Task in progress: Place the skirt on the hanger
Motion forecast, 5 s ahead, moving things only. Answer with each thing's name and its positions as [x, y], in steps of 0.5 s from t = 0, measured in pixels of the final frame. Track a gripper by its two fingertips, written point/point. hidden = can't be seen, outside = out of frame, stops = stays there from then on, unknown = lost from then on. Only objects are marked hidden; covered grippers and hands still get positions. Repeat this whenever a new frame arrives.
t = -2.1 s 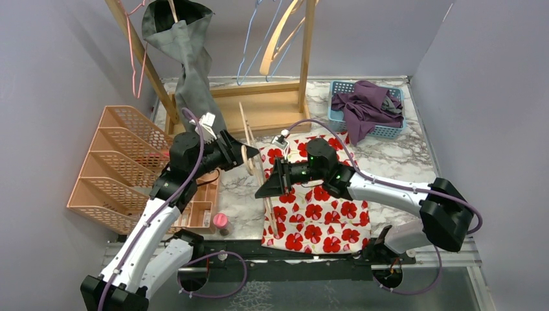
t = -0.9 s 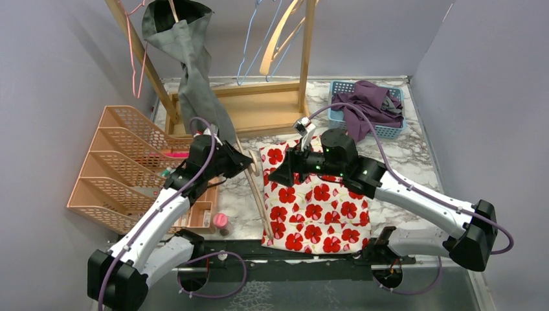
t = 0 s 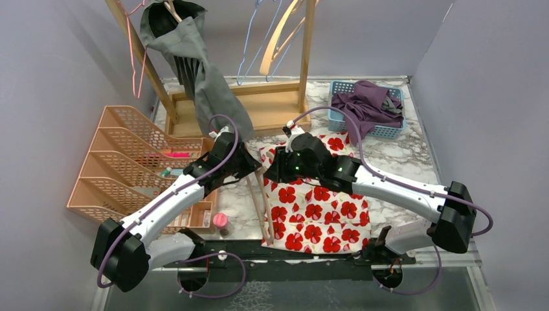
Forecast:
beige wooden hanger: [257, 189] [256, 192] [262, 204] [264, 204] [265, 205] [265, 206] [268, 204] [273, 199] [279, 194] stops
robot's left gripper: [258, 167]/[260, 165] [253, 168]/[263, 164] [256, 182]/[265, 180] [257, 212]/[267, 211] [259, 233]/[270, 233] [268, 239]/[274, 239] [277, 231]/[277, 231] [276, 229]/[276, 229] [258, 233]/[271, 233] [256, 198]/[268, 196] [262, 183]/[269, 181]
robot's right gripper: [266, 174]/[270, 173] [272, 176]/[272, 176] [285, 190]/[285, 190] [286, 194]/[287, 194] [290, 196]/[290, 196] [291, 196]/[292, 197] [293, 197]/[293, 197] [296, 187]/[296, 187] [300, 181]/[301, 181] stops

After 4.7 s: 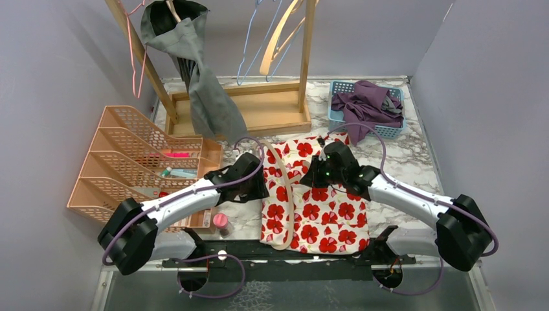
beige wooden hanger: [282, 192] [281, 191] [280, 191] [280, 191] [280, 191] [280, 190] [285, 187] [287, 186] [287, 186] [291, 186] [300, 185]
robot's left gripper: [257, 196]/[268, 194] [262, 175]/[271, 173] [260, 165]/[269, 164] [264, 165]/[273, 164] [268, 165]/[268, 165] [265, 159]/[265, 159] [251, 161]/[262, 161] [254, 189]/[263, 188] [261, 192]/[267, 191] [258, 191]/[258, 191] [254, 193]/[254, 193]
robot's right gripper: [303, 181]/[303, 181] [302, 180]/[303, 180] [302, 181]/[303, 181] [302, 181]/[303, 181] [303, 182]/[304, 182] [304, 180]/[305, 180] [308, 179]/[309, 179] [309, 178]/[310, 178] [310, 178]/[310, 178] [313, 178]/[313, 178] [323, 177]/[324, 177]

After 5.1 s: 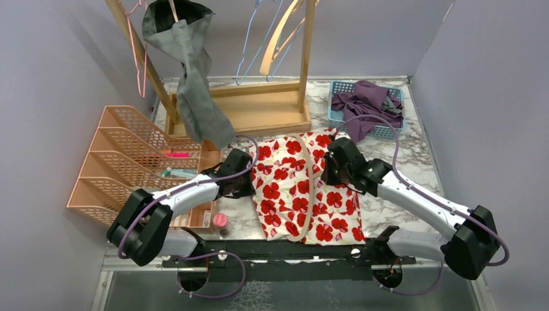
beige wooden hanger: [302, 185] [302, 185] [299, 184] [300, 184] [306, 183] [312, 183] [313, 183] [314, 181] [314, 171] [314, 159] [314, 159]
robot's left gripper: [254, 192]/[255, 192] [255, 201]/[267, 199] [264, 232]/[276, 231] [270, 233]/[270, 233] [261, 232]/[261, 232] [256, 234]/[257, 234] [255, 215]/[264, 215] [262, 212]/[265, 213] [263, 200]/[276, 201] [268, 139]/[289, 146] [296, 113]/[306, 140]
robot's right gripper: [325, 177]/[326, 177] [322, 176]/[323, 176] [318, 174]/[319, 174] [319, 173]/[320, 173] [324, 173]/[325, 173] [330, 170]/[331, 170] [330, 169]/[331, 169] [330, 169]/[331, 169] [330, 159]/[331, 159] [331, 143]/[332, 143] [330, 149]/[331, 148]

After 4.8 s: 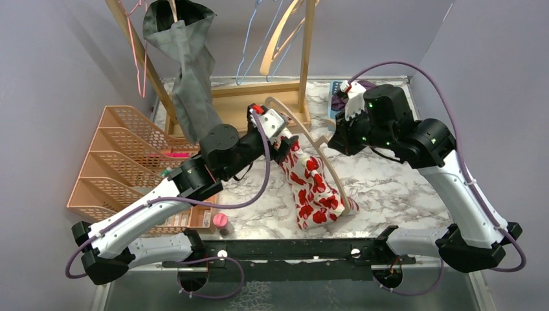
beige wooden hanger: [312, 155] [318, 165] [322, 171] [316, 167] [302, 160] [294, 154] [292, 152] [293, 136] [290, 118] [276, 114] [266, 112]
white skirt with red flowers: [310, 179] [307, 184] [306, 188] [305, 183] [295, 175] [290, 171] [291, 176] [298, 169] [296, 157] [278, 159] [264, 157]
robot's left gripper: [279, 116]/[298, 136] [307, 130]/[304, 155] [310, 154]/[307, 161] [303, 163]/[303, 163] [285, 149]/[285, 149] [274, 147]/[274, 148] [271, 140]/[269, 153] [245, 102]/[259, 124] [194, 74]/[219, 82] [153, 60]/[182, 62] [141, 62]/[172, 62]
robot's right gripper: [330, 144]/[331, 143] [333, 156]/[334, 155] [332, 160]/[333, 159] [325, 169]/[333, 156] [337, 173]/[351, 153] [334, 168]/[347, 151] [333, 176]/[334, 175] [335, 166]/[336, 165] [330, 154]/[331, 154] [318, 155]/[318, 155] [292, 161]/[293, 161]

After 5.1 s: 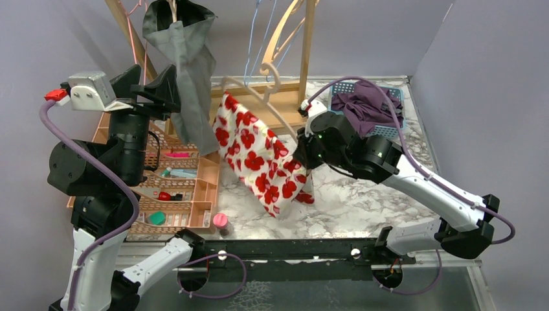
beige wooden hanger: [264, 112] [286, 96] [269, 112] [255, 96] [241, 81] [229, 63] [226, 36] [226, 35] [235, 36] [237, 43] [237, 45]
white skirt with red flowers: [261, 156] [287, 119] [275, 126] [260, 120] [245, 113] [232, 101] [228, 69] [224, 60] [233, 65] [240, 82] [240, 85]
robot's left gripper: [141, 63]/[173, 63] [146, 62]/[177, 62] [151, 61]/[183, 61] [155, 61]/[187, 62] [152, 62]/[184, 63] [145, 66]/[178, 66] [128, 78]/[162, 77] [139, 84]/[170, 83] [225, 70]/[248, 68] [239, 55]/[256, 50] [244, 63]/[256, 57]
robot's right gripper: [296, 153]/[297, 153] [301, 141]/[302, 140] [286, 159]/[287, 159] [278, 172]/[279, 171] [265, 149]/[267, 148] [249, 122]/[251, 121] [238, 99]/[239, 99] [231, 88]/[232, 88] [246, 93]/[248, 92] [252, 101]/[253, 101] [253, 107]/[254, 107]

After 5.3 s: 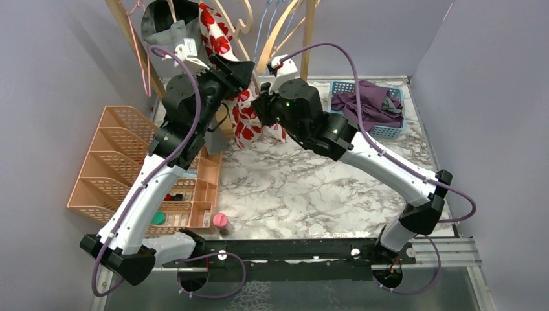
beige wooden hanger: [237, 45] [235, 48] [239, 55] [236, 60] [233, 59] [251, 52] [244, 41] [224, 33] [214, 31] [208, 31] [208, 30]
white skirt with red flowers: [239, 85] [240, 89] [246, 96] [247, 103] [241, 105] [248, 94] [238, 76] [220, 65] [217, 65] [218, 65] [223, 64]
robot's left gripper: [239, 68]/[252, 62] [257, 67]/[259, 66] [259, 68]/[260, 66] [253, 64]/[253, 61] [231, 65]/[240, 55] [151, 67]/[172, 65] [133, 74]/[157, 70] [117, 82]/[142, 78] [114, 89]/[139, 84] [114, 89]/[140, 85] [120, 89]/[155, 86]
robot's right gripper: [253, 103]/[254, 103] [251, 107]/[252, 107] [261, 112]/[270, 108] [266, 110]/[267, 109] [265, 104]/[266, 104] [266, 102]/[266, 102] [259, 85]/[260, 85] [232, 71]/[233, 71] [225, 72]/[226, 72] [209, 77]/[218, 73] [225, 87]/[240, 78]

